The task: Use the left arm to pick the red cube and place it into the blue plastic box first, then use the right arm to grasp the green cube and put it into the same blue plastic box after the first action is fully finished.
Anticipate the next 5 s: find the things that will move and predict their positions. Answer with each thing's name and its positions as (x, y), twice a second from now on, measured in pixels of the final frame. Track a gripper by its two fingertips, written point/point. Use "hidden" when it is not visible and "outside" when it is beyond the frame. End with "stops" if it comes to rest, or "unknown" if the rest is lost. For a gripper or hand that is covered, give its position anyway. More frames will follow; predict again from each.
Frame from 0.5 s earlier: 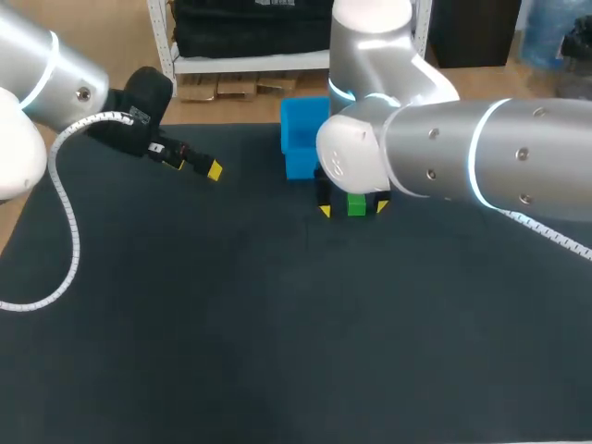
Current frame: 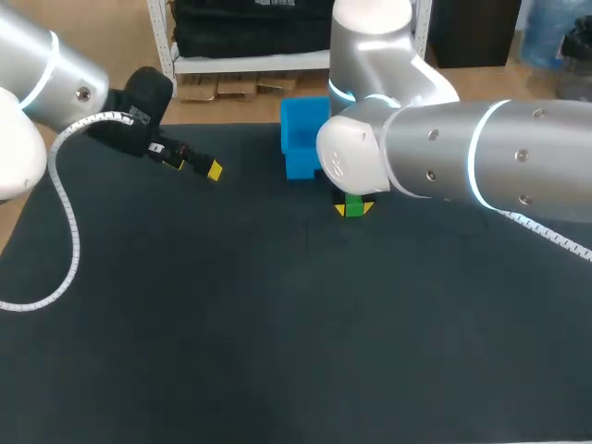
green cube: (354, 205) (355, 194) (356, 183) (357, 170) (357, 154) (356, 138) (359, 121) (366, 103) (364, 98) (363, 93) hidden
robot's right gripper: (346, 214)/(362, 213) (349, 212)/(365, 210) (348, 196)/(365, 195) (349, 179)/(367, 178) (351, 166)/(368, 164) (346, 147)/(364, 145) (348, 131)/(366, 129) (354, 112)/(372, 110) (356, 99)/(373, 98) (351, 99)/(368, 97) (344, 99)/(360, 98)

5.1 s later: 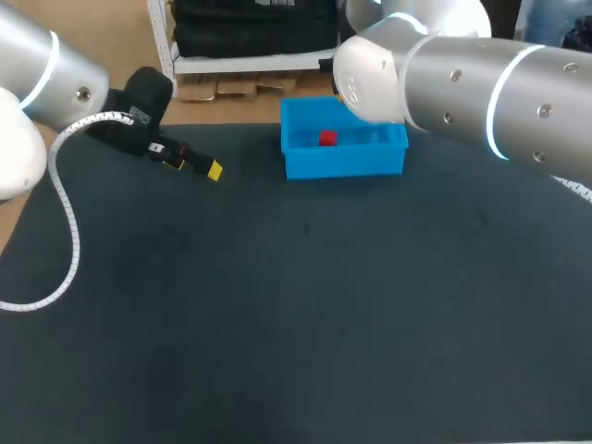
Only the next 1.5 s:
robot's right gripper: (343, 100)/(359, 99) (345, 111)/(361, 110) (349, 118)/(365, 118) (354, 126)/(369, 125)

